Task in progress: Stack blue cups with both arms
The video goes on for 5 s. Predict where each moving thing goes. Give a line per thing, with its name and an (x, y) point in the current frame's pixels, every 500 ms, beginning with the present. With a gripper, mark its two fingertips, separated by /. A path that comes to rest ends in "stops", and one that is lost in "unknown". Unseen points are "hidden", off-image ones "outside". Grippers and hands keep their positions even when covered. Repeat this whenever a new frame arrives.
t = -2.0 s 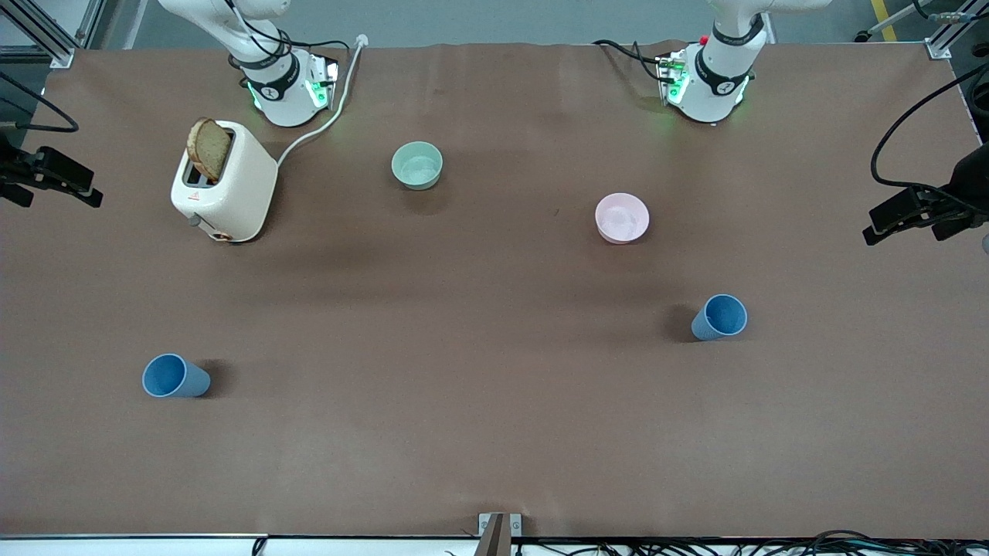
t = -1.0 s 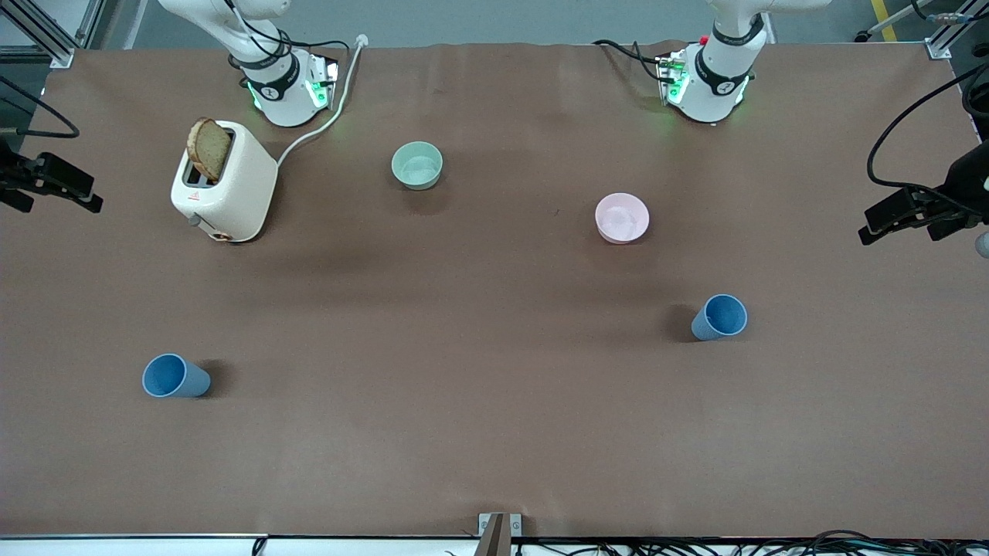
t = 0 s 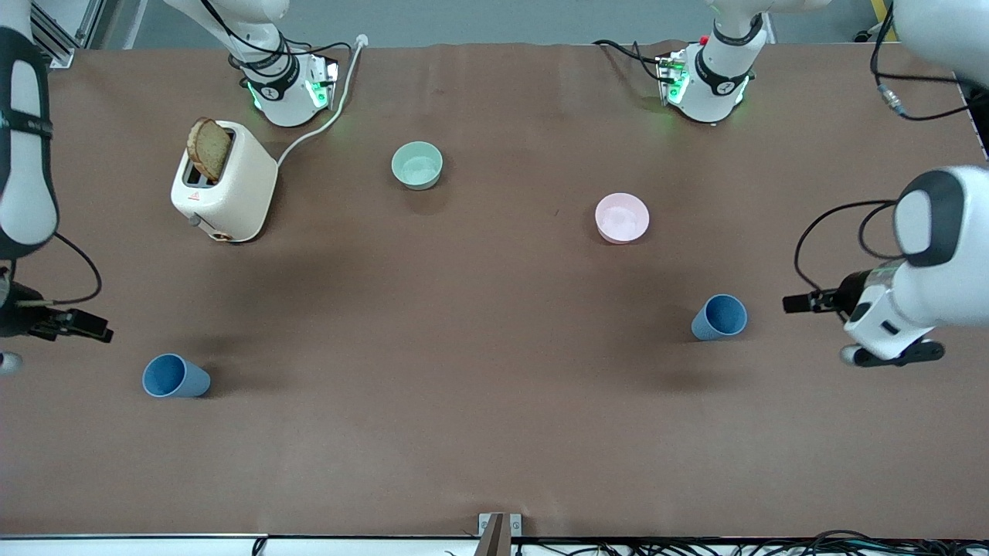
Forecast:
blue cup: (176, 377) (176, 377) (176, 377) (176, 379) (155, 371) (121, 324) (123, 253) (131, 211) (116, 209) (112, 213) (108, 212)
blue cup: (719, 318) (719, 318) (719, 318) (719, 317) (724, 321) (694, 330) (599, 322) (518, 300) (482, 281) (472, 285) (471, 286)
robot's left gripper: (789, 304)/(839, 298) (746, 323)/(790, 319) (732, 315)/(774, 312) (729, 313)/(761, 312) (742, 315)/(746, 315) (731, 334)/(734, 334) (614, 319)/(617, 320) (525, 302)/(528, 303) (498, 282)/(500, 283) (490, 281)/(494, 283) (468, 277)/(501, 291)
robot's right gripper: (54, 334)/(105, 336) (103, 362)/(144, 366) (125, 373)/(160, 378) (149, 377)/(162, 379) (141, 376)/(143, 377) (77, 330)/(80, 330) (94, 248)/(98, 248) (107, 210)/(110, 210) (84, 208)/(87, 209) (80, 214)/(84, 215) (77, 215)/(80, 215)

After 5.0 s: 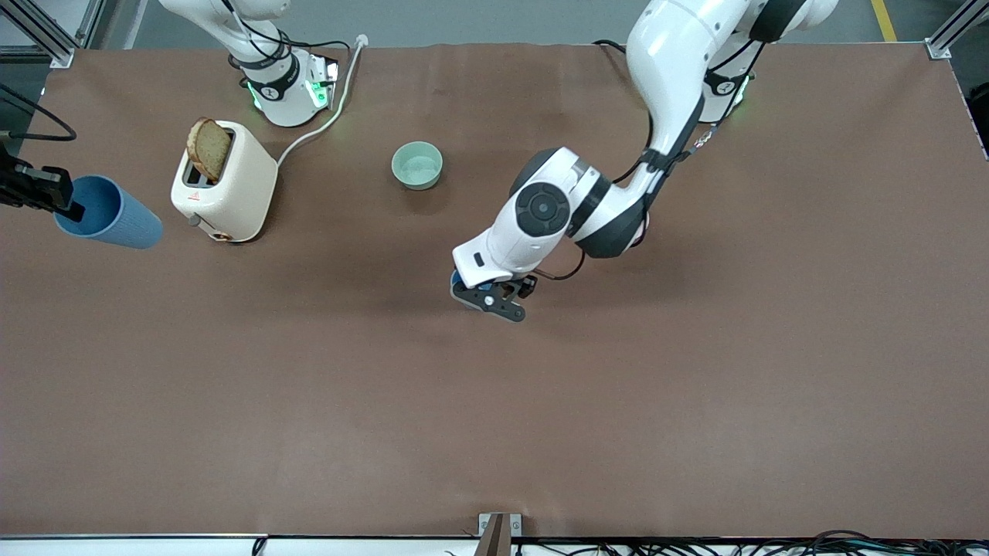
blue cup: (108, 212) (164, 226) (296, 244) (413, 256) (469, 254) (467, 268) (471, 281) stops
robot's left gripper: (468, 276)/(502, 291) (600, 320)/(654, 330) (747, 345)/(807, 343) (850, 325)/(910, 315) (888, 270)/(954, 264) (877, 272)/(942, 266) (879, 273)/(942, 266) (884, 276)/(945, 268) (885, 292)/(945, 283) (862, 285)/(919, 279) (849, 259)/(908, 255)
robot's right gripper: (77, 215)/(80, 215) (123, 224)/(127, 224) (279, 247)/(282, 247) (405, 260)/(408, 260) (448, 253)/(451, 253) (444, 267)/(446, 267) (444, 272)/(453, 272) (384, 284)/(426, 290) (192, 272)/(242, 283) (48, 207)/(110, 218) (1, 171)/(67, 178)

